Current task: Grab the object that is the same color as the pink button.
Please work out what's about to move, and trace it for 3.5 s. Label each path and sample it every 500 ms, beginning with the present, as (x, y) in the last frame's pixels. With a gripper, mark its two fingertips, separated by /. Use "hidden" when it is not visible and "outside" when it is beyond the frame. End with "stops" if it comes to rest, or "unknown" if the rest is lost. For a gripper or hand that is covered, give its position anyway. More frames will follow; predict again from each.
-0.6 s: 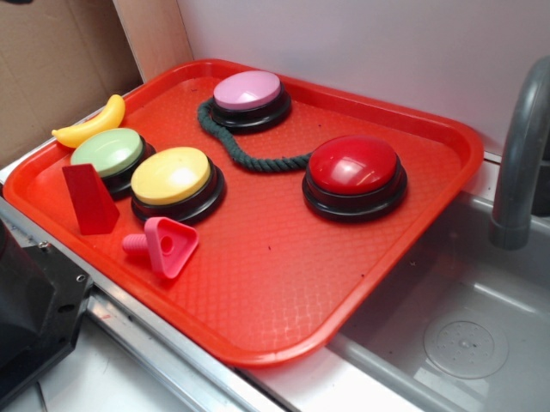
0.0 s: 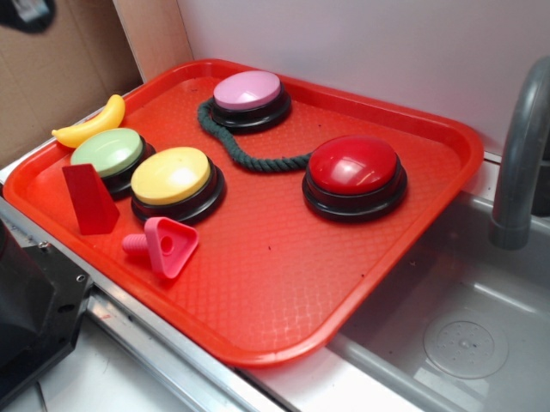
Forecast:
pink triangular toy bolt: (162, 247) (162, 247) (162, 247) (162, 247) (161, 246) (157, 239) (167, 159) (180, 61)
robot's right gripper: (4, 14)/(47, 27) (75, 114)/(132, 132) (115, 198)/(177, 214) (131, 245)/(195, 253) (139, 255)/(197, 260) (149, 255)/(180, 258) (154, 207)/(185, 211) (168, 88)/(199, 95)

